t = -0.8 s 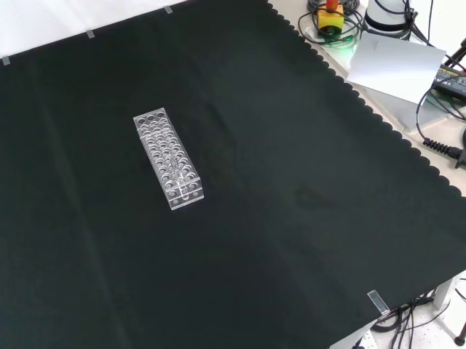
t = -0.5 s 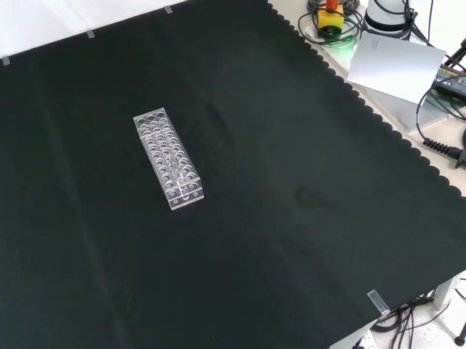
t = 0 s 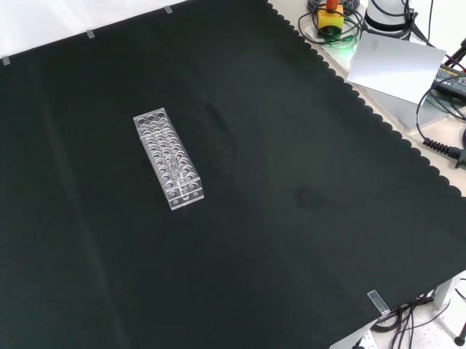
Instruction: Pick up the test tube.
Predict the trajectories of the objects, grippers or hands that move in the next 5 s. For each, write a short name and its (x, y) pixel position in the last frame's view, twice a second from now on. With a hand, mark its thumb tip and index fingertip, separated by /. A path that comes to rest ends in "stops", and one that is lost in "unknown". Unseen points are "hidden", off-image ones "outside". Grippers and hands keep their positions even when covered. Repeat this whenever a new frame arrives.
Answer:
white and black robot hand: outside outside (222, 39)/(151, 25) (217, 65)/(150, 56) (212, 97)/(148, 95) (206, 130)/(147, 134) (198, 150)/(141, 157) (194, 158)/(141, 164) (199, 159)/(151, 167) (201, 162)/(155, 168) (203, 165)/(159, 170)

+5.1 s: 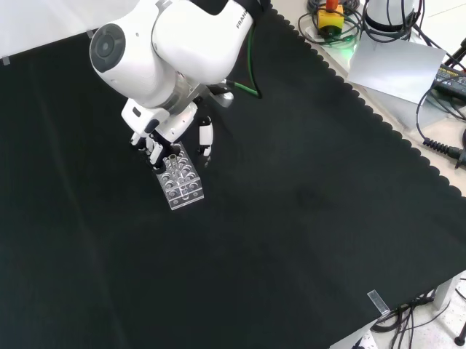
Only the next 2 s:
clear glass test tube: (179, 178) (181, 177) (188, 175) (172, 155) (163, 142)
white and black robot hand: (204, 165)/(159, 171) (202, 167)/(170, 169) (195, 165)/(179, 165) (182, 145)/(167, 144) (173, 134)/(159, 131)

